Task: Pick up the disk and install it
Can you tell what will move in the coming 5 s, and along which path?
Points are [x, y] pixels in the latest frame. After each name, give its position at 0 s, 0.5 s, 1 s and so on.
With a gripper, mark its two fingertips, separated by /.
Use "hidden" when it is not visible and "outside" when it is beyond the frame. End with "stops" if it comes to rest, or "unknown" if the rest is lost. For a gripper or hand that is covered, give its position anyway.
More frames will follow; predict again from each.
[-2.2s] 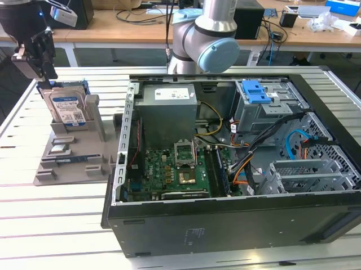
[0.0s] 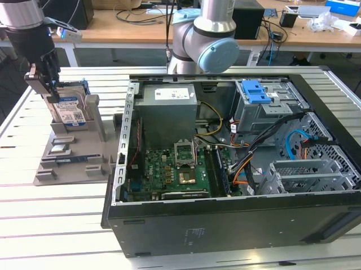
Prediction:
hard disk in blue caddy: [69, 107] [69, 107] [69, 107] [69, 107] [69, 107] [68, 106] [67, 102] [66, 99] [65, 96] [64, 94] [63, 92]
gripper: [58, 93]/[54, 103] [59, 95]/[55, 104] [59, 95]/[55, 104] [58, 97]/[55, 103] [58, 97]/[55, 103] [58, 97]/[55, 103] [58, 96]/[55, 102] [54, 87]/[51, 93] [53, 85]/[50, 91] [52, 83]/[49, 89] [51, 81]/[48, 87]

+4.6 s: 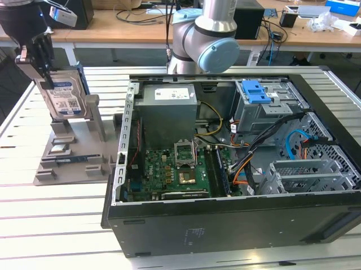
hard disk in blue caddy: [64, 93] [63, 91] [62, 89] [61, 87] [60, 84] [60, 82] [59, 80] [58, 77] [57, 75] [57, 73] [56, 70]
gripper: [52, 83]/[49, 89] [51, 80]/[48, 87] [50, 78]/[47, 84] [49, 75]/[45, 81] [48, 73]/[44, 79] [47, 71]/[43, 77] [46, 68]/[42, 75] [44, 65]/[41, 71] [43, 63]/[40, 69] [42, 60]/[38, 66] [41, 56]/[37, 62]

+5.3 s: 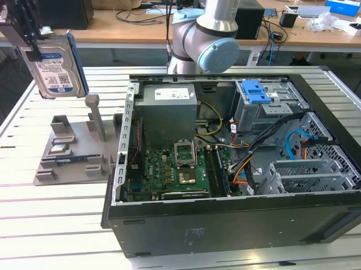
hard disk in blue caddy: [55, 68] [54, 66] [53, 63] [52, 60] [51, 57] [50, 54] [49, 51] [48, 48] [47, 45] [46, 41] [45, 38]
gripper: [40, 55]/[36, 61] [39, 52]/[35, 58] [38, 49]/[34, 55] [36, 46]/[32, 52] [35, 44]/[31, 49] [34, 41]/[30, 46] [33, 37]/[28, 43] [32, 35]/[27, 41] [30, 31]/[26, 37] [28, 27]/[24, 33] [27, 24]/[22, 29]

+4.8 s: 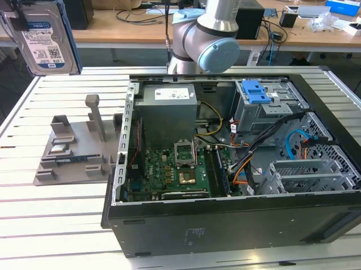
hard disk in blue caddy: [45, 39] [44, 36] [43, 32] [41, 25] [38, 19] [36, 12] [34, 5] [37, 5] [43, 5] [55, 5] [66, 5]
gripper: [27, 25]/[23, 31] [26, 22]/[21, 27] [24, 18]/[20, 23] [22, 11]/[17, 17] [19, 5]/[14, 10] outside outside outside outside outside outside

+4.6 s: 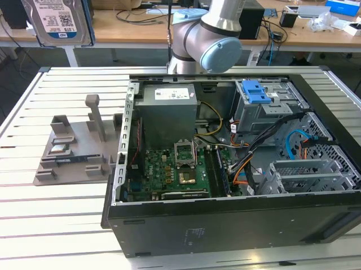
hard disk in blue caddy: [57, 5] [68, 5] [80, 5] [91, 5] [102, 5] [109, 5] [115, 5] [122, 5] [130, 5] [139, 5] [149, 5]

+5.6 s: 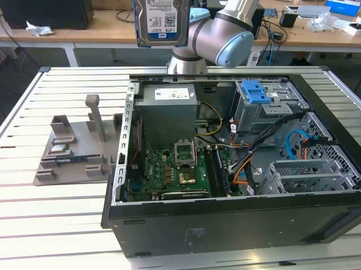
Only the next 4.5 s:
hard disk in blue caddy: [161, 5] [173, 5] [183, 5] [191, 5] [199, 5] [206, 5] [213, 5] [221, 5] [229, 8] [232, 13]
gripper: outside outside outside outside outside outside outside outside outside outside/[220, 1]

